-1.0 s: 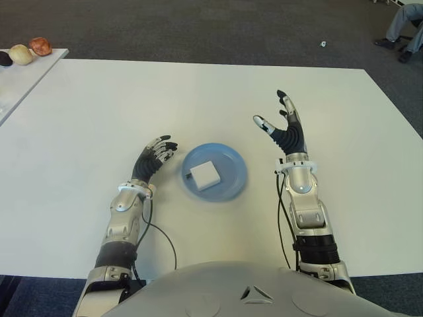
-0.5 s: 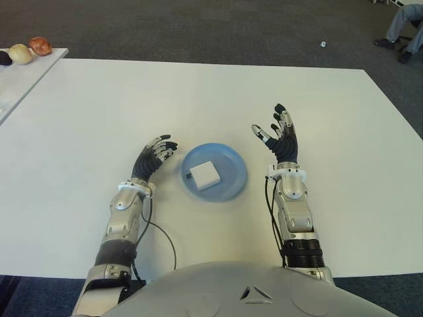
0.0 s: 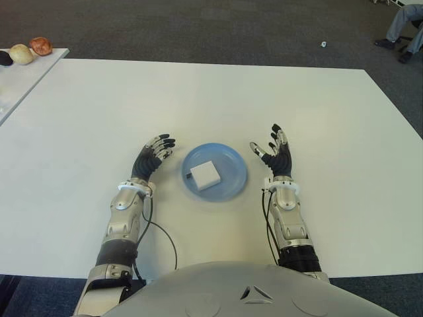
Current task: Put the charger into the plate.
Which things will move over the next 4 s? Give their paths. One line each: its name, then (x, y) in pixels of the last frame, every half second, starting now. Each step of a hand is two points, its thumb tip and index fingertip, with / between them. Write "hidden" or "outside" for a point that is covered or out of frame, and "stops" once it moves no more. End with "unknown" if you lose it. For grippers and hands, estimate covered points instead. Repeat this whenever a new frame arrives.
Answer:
left robot hand: (171, 150)/(168, 135) (171, 148)/(165, 132) (170, 146)/(163, 129) stops
right robot hand: (251, 143)/(275, 125) (249, 151)/(271, 130) (246, 158)/(267, 136) (247, 162)/(265, 138) (249, 161)/(266, 139) (252, 160)/(267, 140) (255, 159)/(269, 140) (256, 157)/(269, 139) (257, 156)/(270, 138)

